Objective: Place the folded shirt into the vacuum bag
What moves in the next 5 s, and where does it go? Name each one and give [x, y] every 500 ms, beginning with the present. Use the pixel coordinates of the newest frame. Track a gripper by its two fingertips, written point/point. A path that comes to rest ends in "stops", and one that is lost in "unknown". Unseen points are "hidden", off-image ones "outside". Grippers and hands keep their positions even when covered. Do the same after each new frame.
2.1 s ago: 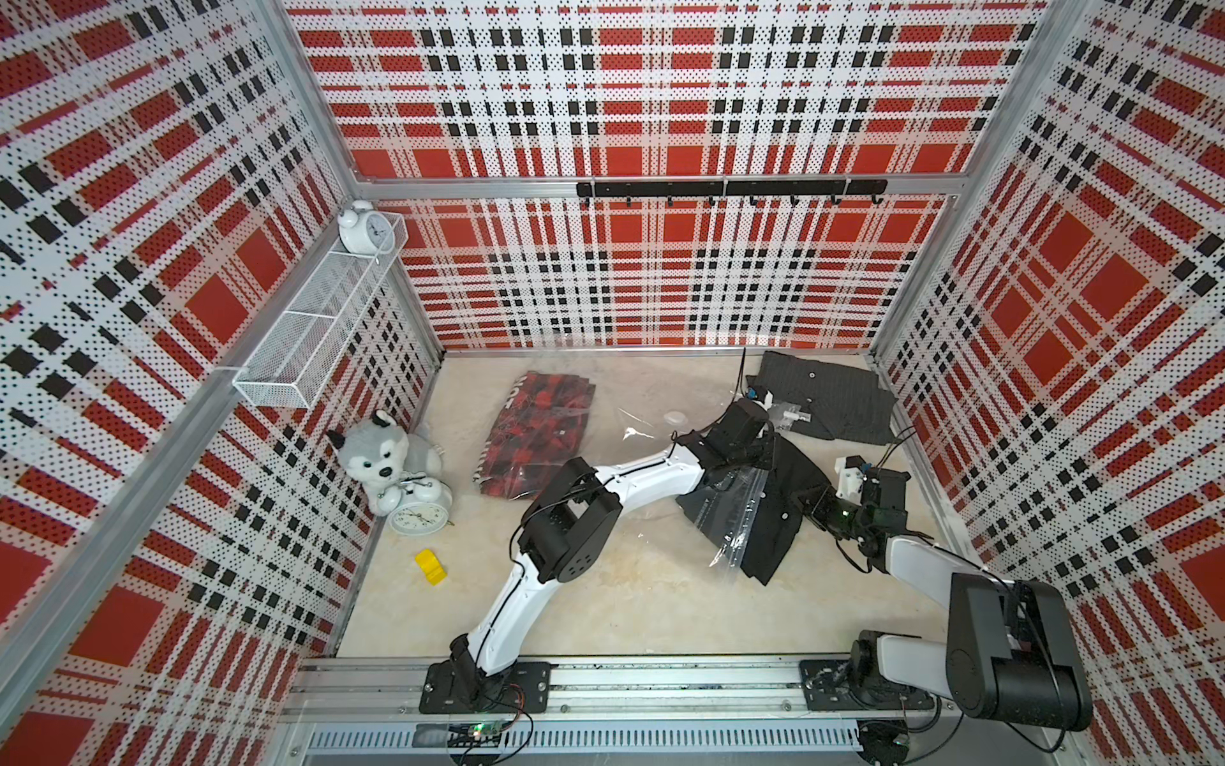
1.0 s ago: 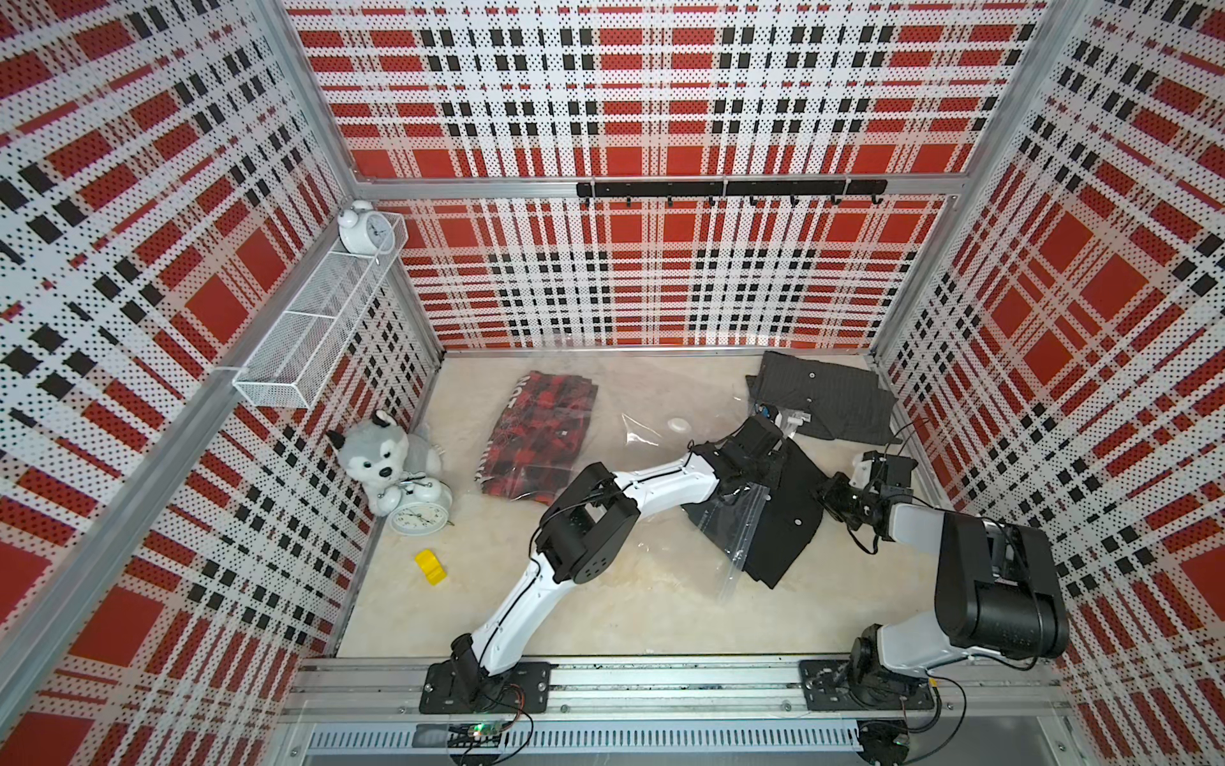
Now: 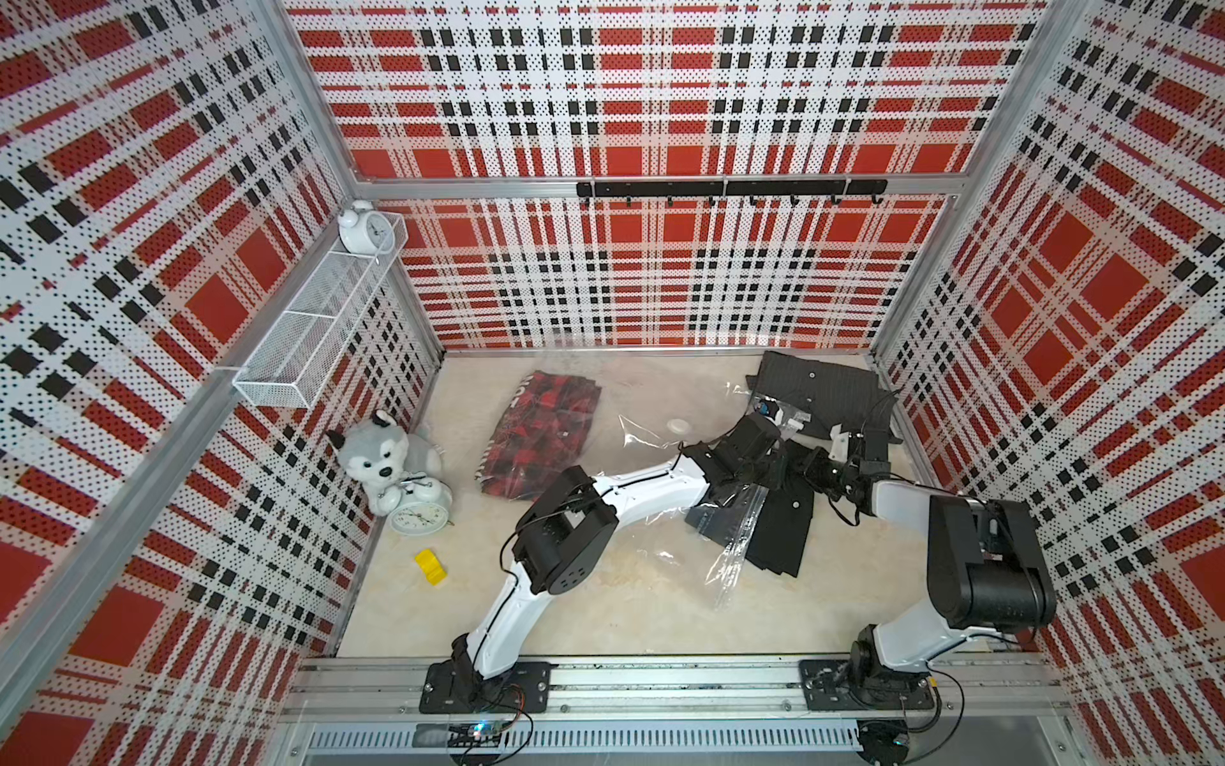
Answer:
black folded shirt: [754, 504] [757, 508] [757, 507] [750, 498] [741, 492] [741, 492] [741, 492] [737, 498] [734, 498] [720, 492] [716, 494]
robot's right gripper: [793, 464]/[795, 466] [782, 466]/[805, 491] [790, 502]/[817, 530] [765, 531]/[769, 535] [751, 510]/[764, 524] [782, 496]/[807, 522] [779, 494]/[804, 518] [776, 488]/[796, 508] [774, 493]/[778, 497] [756, 484]/[758, 487] [760, 480]/[762, 482]

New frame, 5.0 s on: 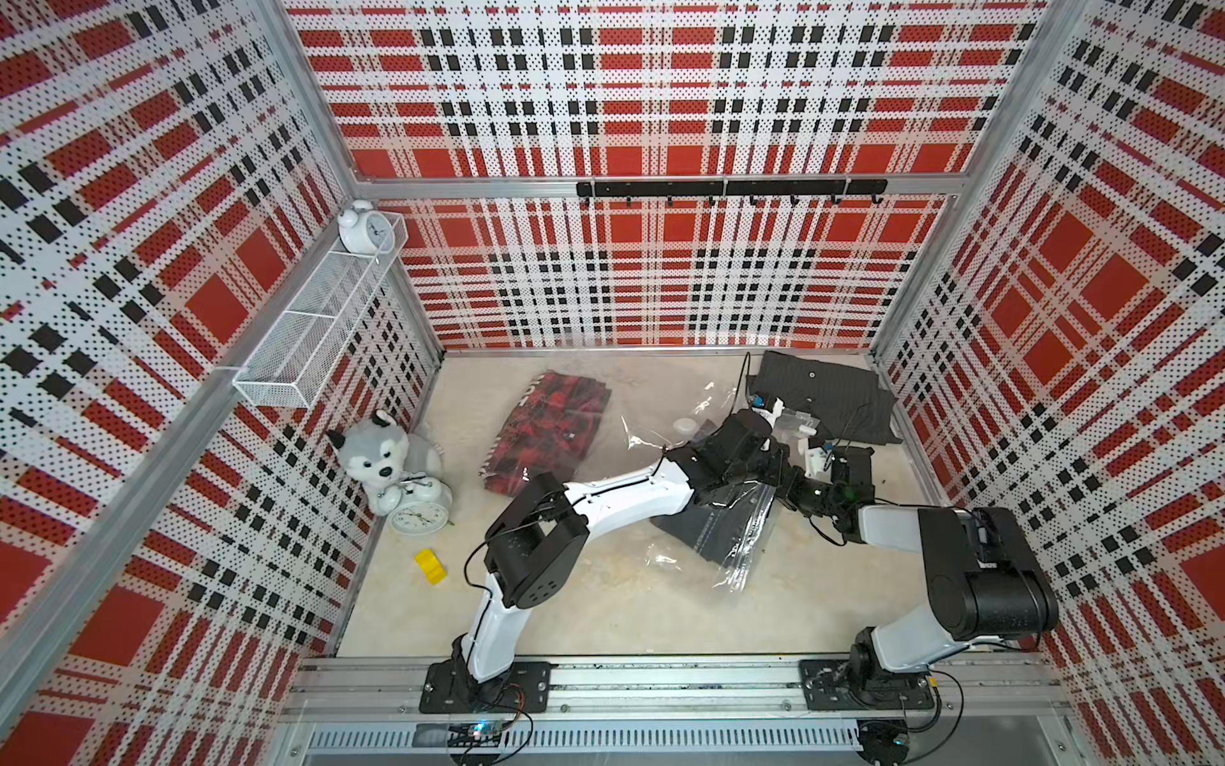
black folded shirt: [716, 494] [711, 491] [709, 492] [706, 490] [701, 483] [700, 485] [699, 488] [694, 474] [688, 462] stops
robot's left gripper: [789, 455]/[789, 455] [790, 453]/[790, 453] [790, 453]/[790, 453] [789, 453]/[789, 453] [787, 453]/[787, 453] [789, 450]/[789, 450] [791, 447]/[791, 447] [794, 450]/[794, 450] [784, 448]/[784, 448] [783, 441]/[783, 441] [783, 425]/[784, 425]
robot's right gripper: [760, 480]/[762, 482] [743, 477]/[745, 480] [738, 475]/[748, 488] [744, 484]/[750, 491] [731, 459]/[734, 463] [733, 481]/[746, 496] [726, 519]/[736, 527] [714, 490]/[716, 492] [701, 476]/[702, 478] [702, 491]/[704, 494] [702, 489]/[705, 491]

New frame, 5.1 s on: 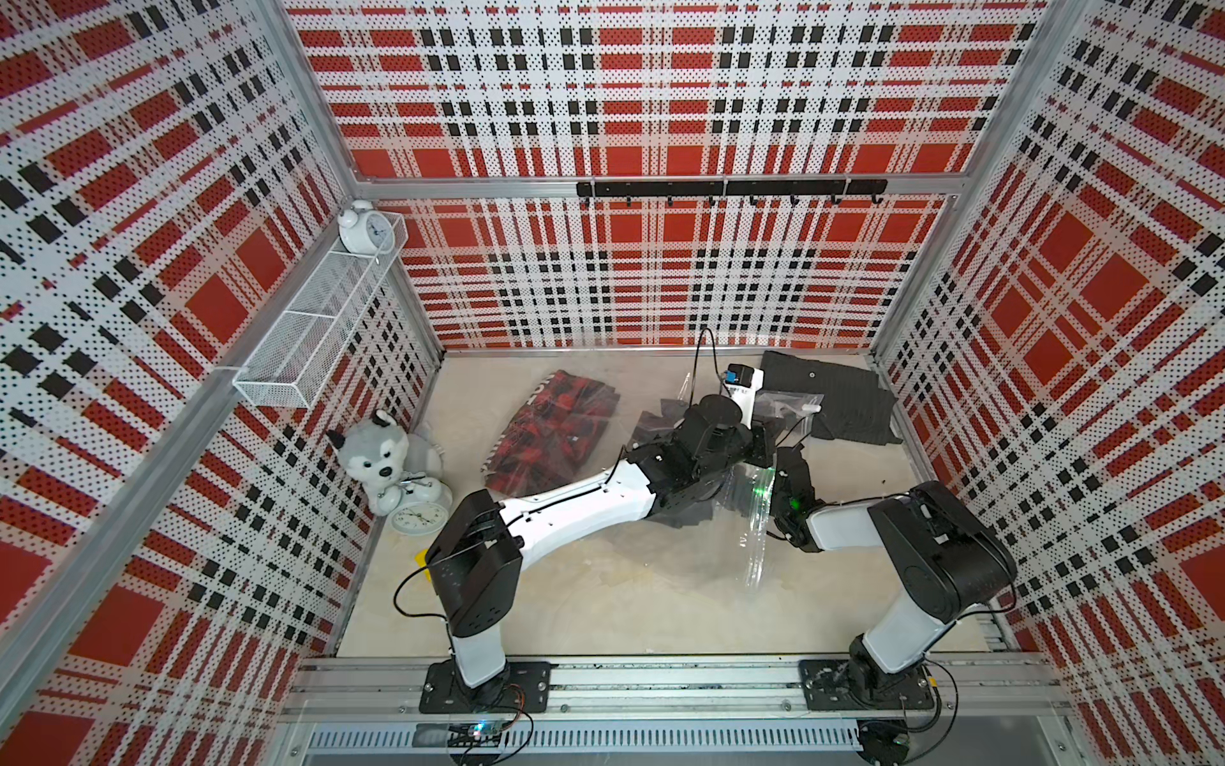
clear plastic vacuum bag: [660, 458] [662, 456] [660, 454] [659, 455] [658, 456] [656, 457] [652, 460] [648, 460] [635, 453] stops
black folded shirt: [685, 462] [662, 448] [649, 444] [644, 443] [641, 442] [637, 446] [628, 446] stops
dark gray folded shirt: [825, 396] [825, 396] [825, 396] [825, 396] [825, 396] [825, 396] [825, 396] [825, 396] [820, 396] [817, 406] [816, 425]
robot's left gripper: [784, 424]/[784, 424] [785, 421]/[785, 421] [787, 420]/[787, 420] [787, 421]/[787, 421] [770, 423]/[770, 423] [753, 412]/[753, 412] [738, 409]/[738, 409] [712, 392]/[712, 392] [686, 382]/[686, 382] [677, 383]/[677, 383] [690, 390]/[690, 390]
robot's right gripper: [696, 481]/[699, 483] [672, 470]/[674, 472] [654, 473]/[657, 476] [646, 460]/[650, 465] [660, 479]/[674, 492] [700, 496]/[719, 508] [772, 470]/[793, 486] [787, 450]/[806, 468] [789, 409]/[810, 428] [787, 382]/[808, 400] [790, 434]/[815, 452]

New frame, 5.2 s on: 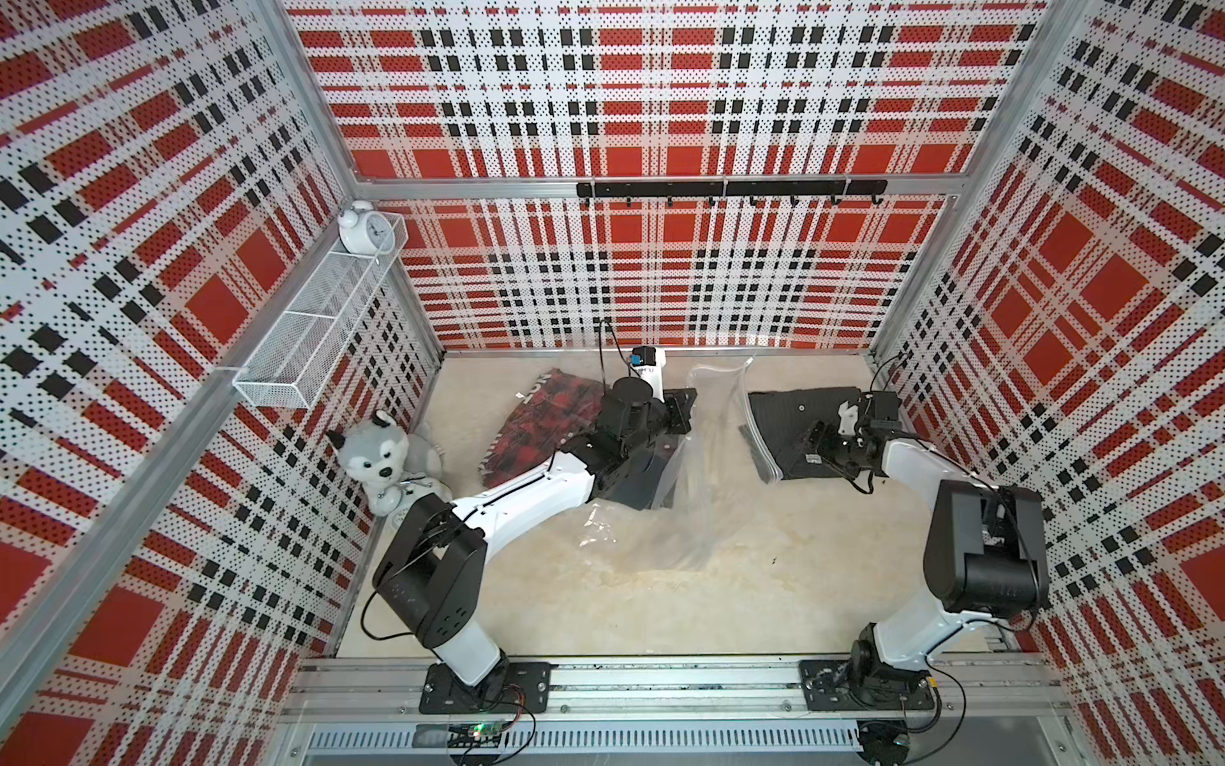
dark gray folded shirt: [815, 433] [816, 434] [827, 454] [827, 462] [828, 467] [848, 482] stops
robot's left gripper: [692, 392]/[692, 392] [688, 393]/[688, 393] [688, 395]/[688, 395] [693, 399]/[693, 399] [689, 394]/[689, 394] [702, 396]/[702, 396] [704, 395]/[704, 395] [729, 386]/[729, 386] [681, 367]/[681, 367] [718, 387]/[718, 387] [717, 397]/[717, 397]
robot's right gripper: [796, 441]/[824, 459] [740, 448]/[768, 459] [790, 503]/[822, 521] [767, 450]/[795, 466] [761, 466]/[785, 480] [793, 467]/[820, 482] [785, 514]/[813, 527] [795, 462]/[825, 477] [787, 444]/[815, 457] [787, 428]/[815, 438] [788, 420]/[813, 426]

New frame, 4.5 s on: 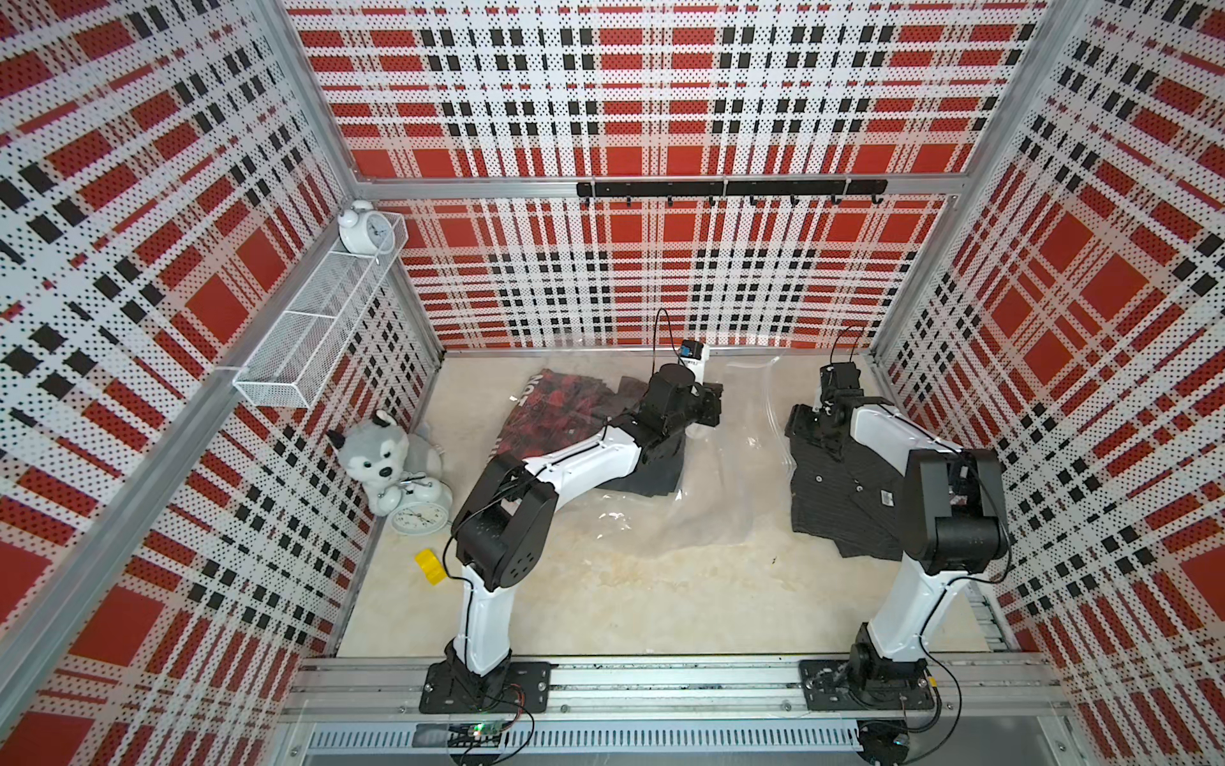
dark gray folded shirt: [854, 484] [849, 481] [849, 484] [862, 504] [880, 521] [881, 521] [862, 514] [850, 513] [843, 516] stops
robot's left gripper: [718, 387]/[718, 387] [717, 397]/[717, 397] [720, 399]/[720, 399] [728, 406]/[728, 406] [756, 422]/[756, 422] [780, 447]/[780, 447] stops
robot's right gripper: [787, 428]/[815, 438] [788, 420]/[813, 426] [793, 430]/[809, 433] [803, 456]/[806, 457] [837, 459]/[840, 460] [841, 452]/[844, 454] [831, 449]/[834, 450] [799, 444]/[801, 446] [789, 459]/[791, 461] [783, 455]/[785, 457] [780, 449]/[800, 466]

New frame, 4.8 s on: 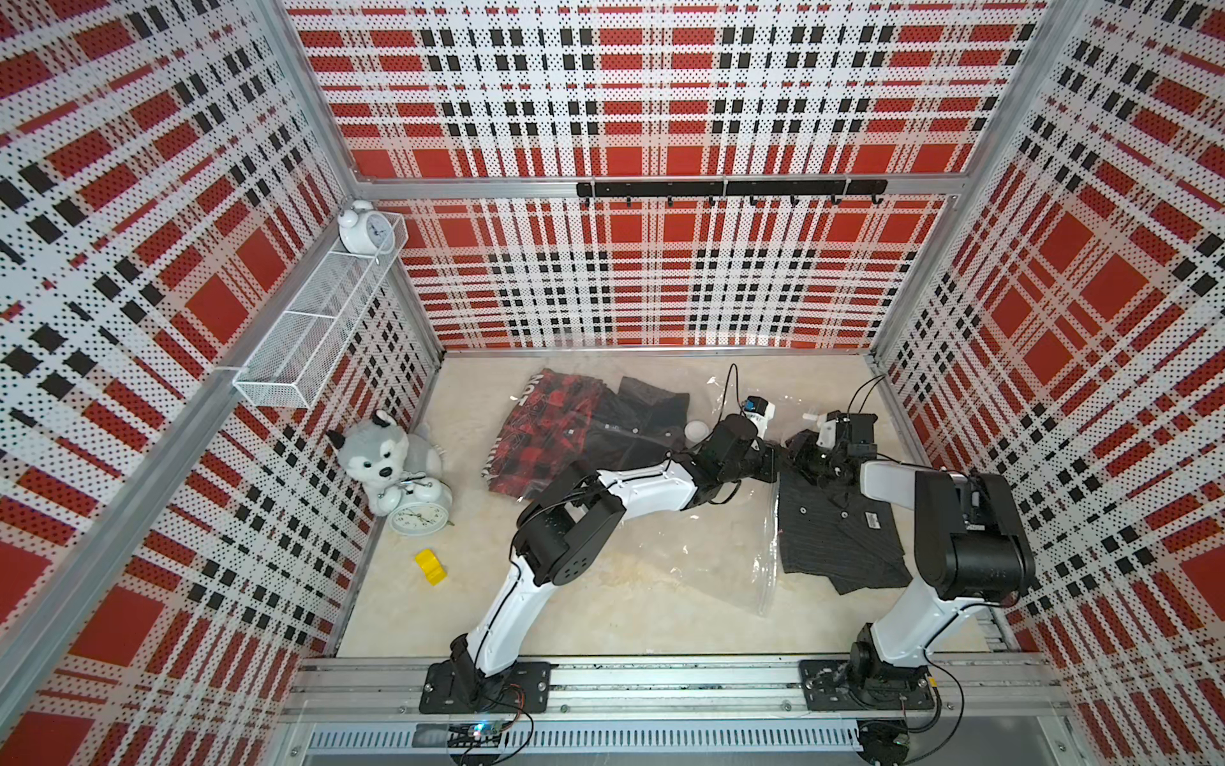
dark gray folded shirt: [840, 515] [839, 511] [837, 507] [836, 504] [832, 507] [823, 515] stops
robot's right gripper: [777, 448]/[791, 461] [792, 464]/[818, 482] [789, 517]/[813, 531] [777, 541]/[802, 553] [787, 540]/[789, 541] [767, 518]/[768, 519] [756, 529]/[760, 532] [793, 481]/[821, 500] [844, 465]/[871, 494] [842, 458]/[870, 483] [842, 460]/[871, 483]

